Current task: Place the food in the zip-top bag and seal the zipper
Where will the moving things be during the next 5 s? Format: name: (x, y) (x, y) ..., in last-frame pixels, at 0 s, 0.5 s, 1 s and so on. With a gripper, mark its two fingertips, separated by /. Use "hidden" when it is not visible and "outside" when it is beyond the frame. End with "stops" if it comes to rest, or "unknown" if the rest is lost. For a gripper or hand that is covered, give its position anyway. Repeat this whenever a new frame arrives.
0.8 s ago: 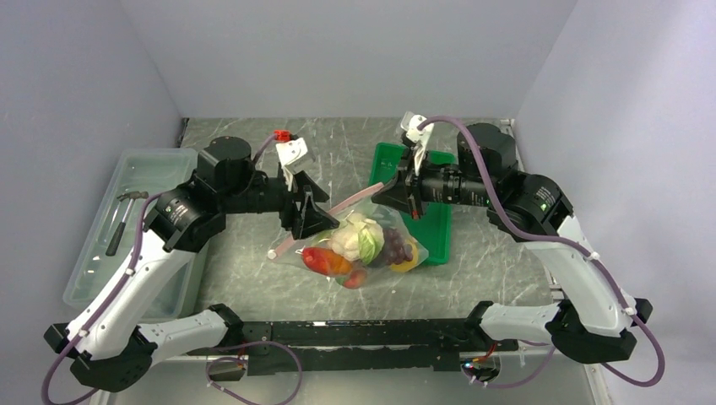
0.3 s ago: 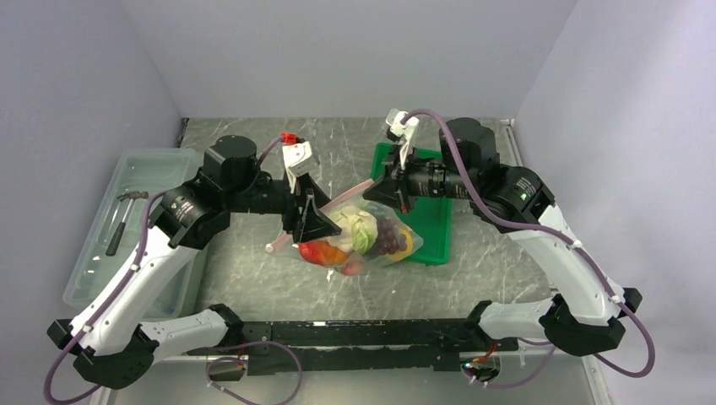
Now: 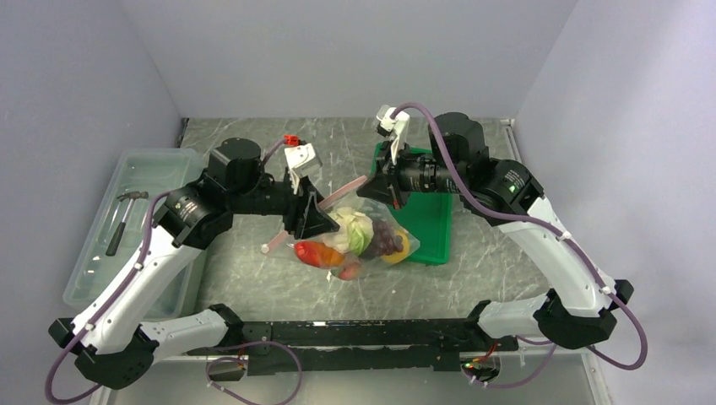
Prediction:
clear zip-top bag of toy food: (346, 232) (346, 232) (326, 232) (318, 214) (309, 202) (300, 187) (291, 175) (295, 183) (305, 204) (305, 227) (307, 228)
robot's left gripper: (333, 210)/(339, 227) (333, 213)/(333, 213) (327, 205)/(327, 205) (314, 187)/(314, 187) (305, 173)/(305, 173) (300, 158)/(300, 158) (273, 132)/(273, 132) (301, 166)/(301, 166) (313, 203)/(313, 203) (317, 227)/(321, 229) (318, 224)/(326, 228)
robot's right gripper: (358, 190)/(358, 190) (357, 192)/(357, 192) (364, 189)/(366, 185) (374, 184)/(382, 173) (380, 190)/(389, 180) (382, 201)/(391, 191) (384, 204)/(393, 194) (388, 208)/(397, 198) (390, 210)/(401, 199) (388, 217)/(406, 201) (388, 215)/(411, 200)

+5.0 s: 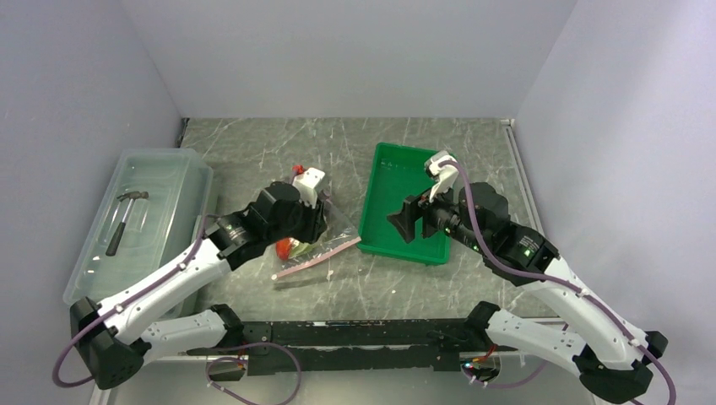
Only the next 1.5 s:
robot's left gripper: (317, 222)/(326, 226) (299, 208)/(329, 224) (290, 204)/(322, 219) (294, 204)/(325, 219)
robot's right gripper: (389, 215)/(413, 199) (388, 216)/(419, 202) (391, 224)/(423, 215) (398, 226)/(430, 220)

